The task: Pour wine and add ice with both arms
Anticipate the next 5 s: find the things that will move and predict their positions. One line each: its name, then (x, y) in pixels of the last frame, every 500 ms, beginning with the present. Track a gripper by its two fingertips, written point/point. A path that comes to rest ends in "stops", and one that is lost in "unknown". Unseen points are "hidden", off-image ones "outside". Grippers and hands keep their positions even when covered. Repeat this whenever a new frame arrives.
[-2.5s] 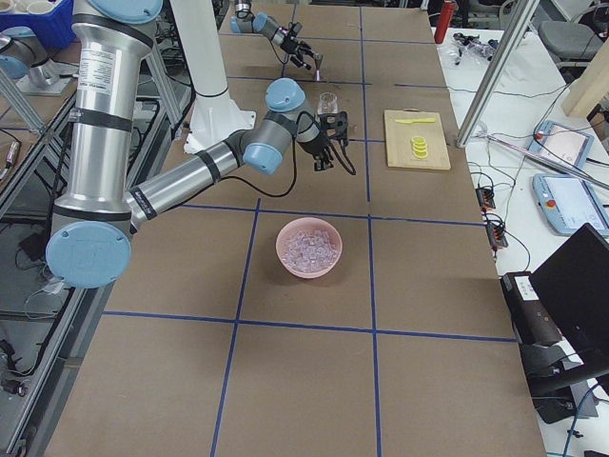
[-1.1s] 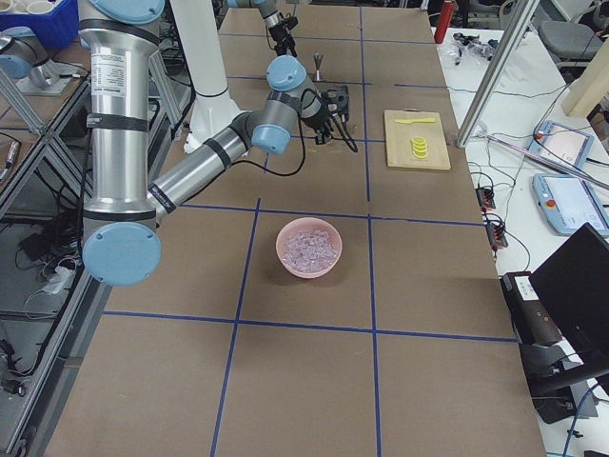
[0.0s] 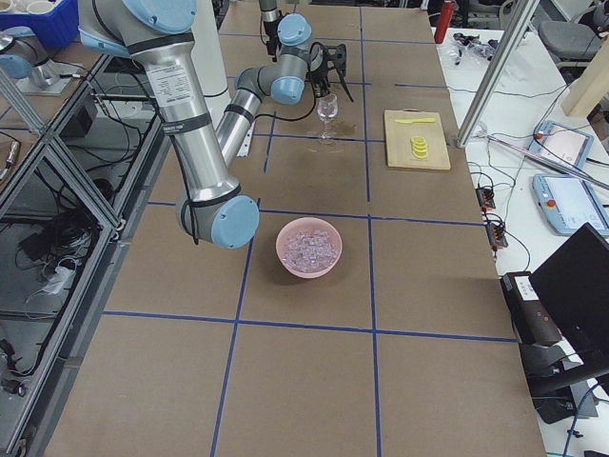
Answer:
robot's left gripper: (280, 55)/(274, 63) (279, 48)/(273, 57) (287, 40)/(280, 48) (290, 34)/(283, 43) (295, 27)/(286, 36) (303, 19)/(294, 28) (318, 6)/(309, 18) (324, 0)/(315, 13) outside/(331, 5) outside outside
robot's right gripper: (327, 88)/(327, 93) (327, 86)/(327, 91) (332, 83)/(332, 88) (333, 86)/(333, 90) (335, 86)/(334, 90) (334, 86)/(334, 91) (334, 88)/(334, 93) (333, 81)/(333, 97) (334, 74)/(333, 95) (350, 88)/(349, 109) (355, 122)/(357, 140)

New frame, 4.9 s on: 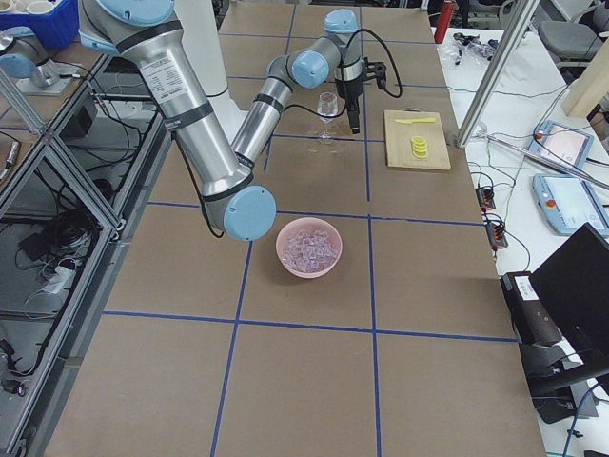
robot's left gripper: outside outside outside outside stops
robot's right gripper: (354, 113)/(356, 132) (360, 157)/(366, 178) (355, 215)/(363, 241) (341, 252)/(347, 281) (334, 265)/(334, 298) (334, 279)/(333, 313) (337, 281)/(336, 315) (342, 282)/(342, 316) stops

